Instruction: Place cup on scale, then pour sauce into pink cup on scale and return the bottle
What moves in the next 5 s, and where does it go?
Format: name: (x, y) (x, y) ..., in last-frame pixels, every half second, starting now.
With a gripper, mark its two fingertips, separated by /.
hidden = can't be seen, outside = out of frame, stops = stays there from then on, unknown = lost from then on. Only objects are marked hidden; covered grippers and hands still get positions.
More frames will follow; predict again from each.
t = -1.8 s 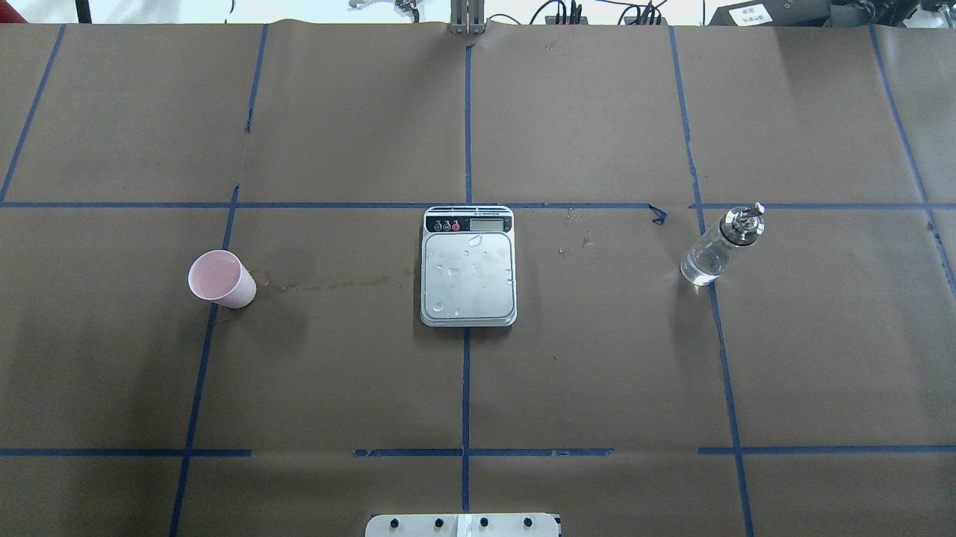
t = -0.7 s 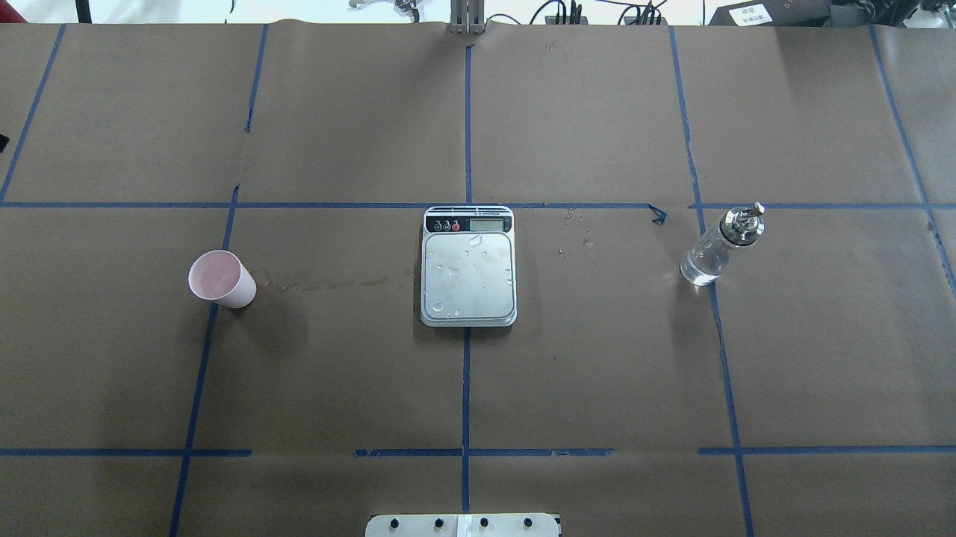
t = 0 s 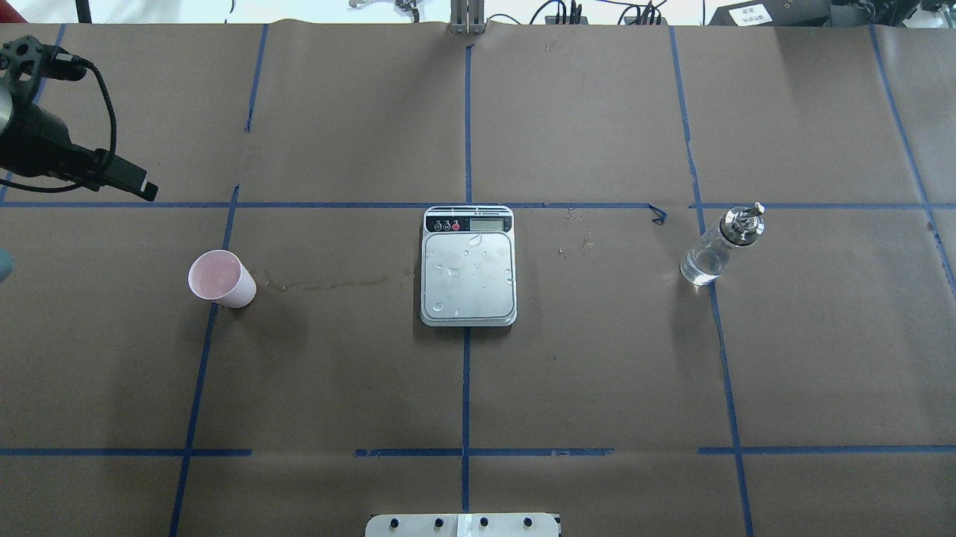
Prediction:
pink cup: (223, 279) (223, 279) (223, 279) (223, 279) (240, 261) (322, 234) (427, 234) (463, 251) stops
robot's left gripper: (105, 187)/(156, 197) (159, 254)/(214, 253) (169, 270)/(222, 268) (187, 277)/(217, 276) (210, 271)/(212, 271) (285, 219)/(287, 219) (414, 239)/(416, 238) (441, 255)/(443, 254) (432, 259)/(454, 253) (382, 221)/(443, 213) (234, 109)/(297, 120)
robot's right gripper: outside outside outside outside outside outside outside outside outside outside (778, 189)/(848, 190)

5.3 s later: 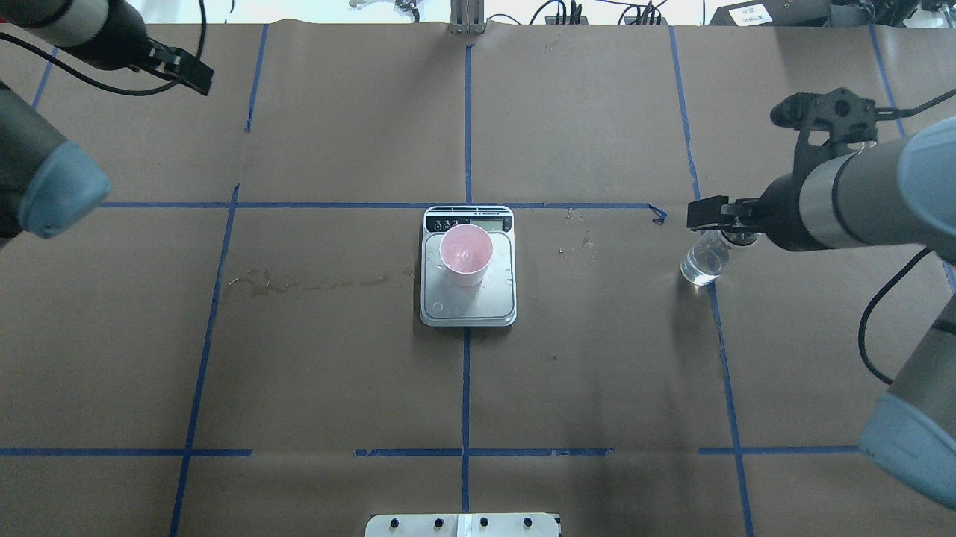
clear glass bottle with metal spout: (721, 248) (721, 248) (721, 248) (721, 248) (721, 248) (712, 239) (700, 229) (643, 214) (612, 199) (602, 207) (591, 216)
robot's left gripper: (144, 65)/(208, 88) (67, 39)/(130, 69) (65, 39)/(128, 69) (67, 41)/(130, 71) (72, 42)/(134, 71) (73, 41)/(135, 70) (74, 41)/(136, 69) (70, 40)/(132, 70) (67, 38)/(129, 68) (62, 44)/(124, 74) (60, 47)/(122, 76)
robot's right gripper: (699, 223)/(769, 227) (677, 272)/(744, 278) (699, 266)/(763, 274) (690, 260)/(749, 265) (682, 255)/(739, 256) (689, 240)/(745, 241) (675, 222)/(717, 220) (608, 207)/(649, 192) (597, 201)/(632, 175) (595, 208)/(619, 180) (586, 214)/(599, 187)

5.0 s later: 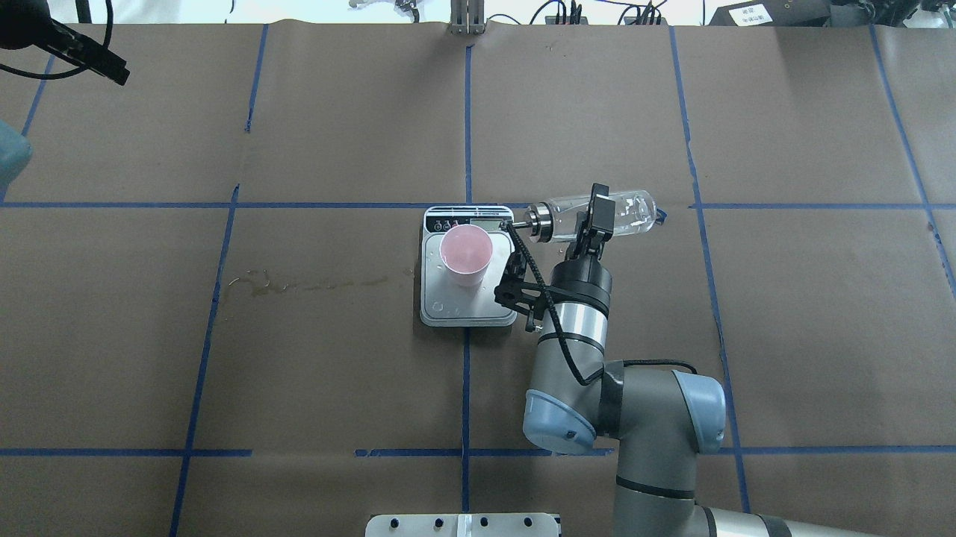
clear glass bottle with metal spout: (592, 216) (586, 207) (586, 195) (587, 187) (590, 188) (593, 202) (584, 218) (585, 217) (631, 203) (675, 210) (719, 218)
robot's right gripper: (587, 214)/(600, 187) (585, 205)/(586, 178) (589, 194)/(580, 168) (593, 186)/(578, 160) (592, 185)/(579, 159) (593, 198)/(596, 172) (578, 216)/(594, 190) (555, 219)/(588, 196) (621, 193)/(666, 179) (673, 197)/(717, 198) (696, 212)/(738, 214)

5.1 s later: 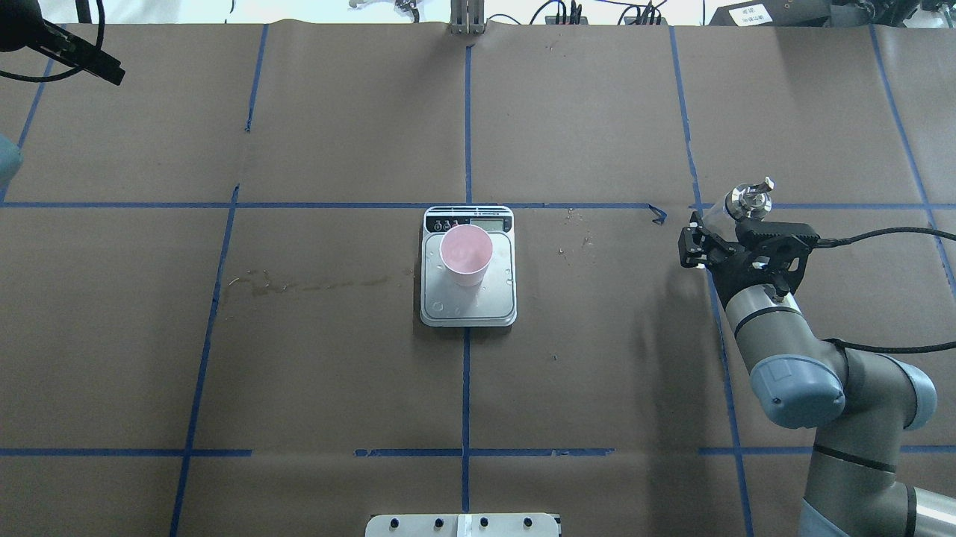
clear glass bottle with metal spout: (729, 219) (726, 235) (727, 240) stops
robot's left gripper: (55, 47)/(118, 76) (56, 47)/(118, 76) (59, 46)/(121, 76) (59, 46)/(121, 75) (60, 44)/(122, 73) (58, 44)/(120, 73) (55, 46)/(117, 76) (20, 78)/(81, 107) outside outside outside
robot's right gripper: (696, 215)/(738, 217) (702, 224)/(744, 225) (704, 229)/(744, 230) (693, 236)/(751, 236) (698, 267)/(758, 262) (712, 307)/(774, 299) (764, 301)/(834, 301) (888, 223)/outside outside outside outside

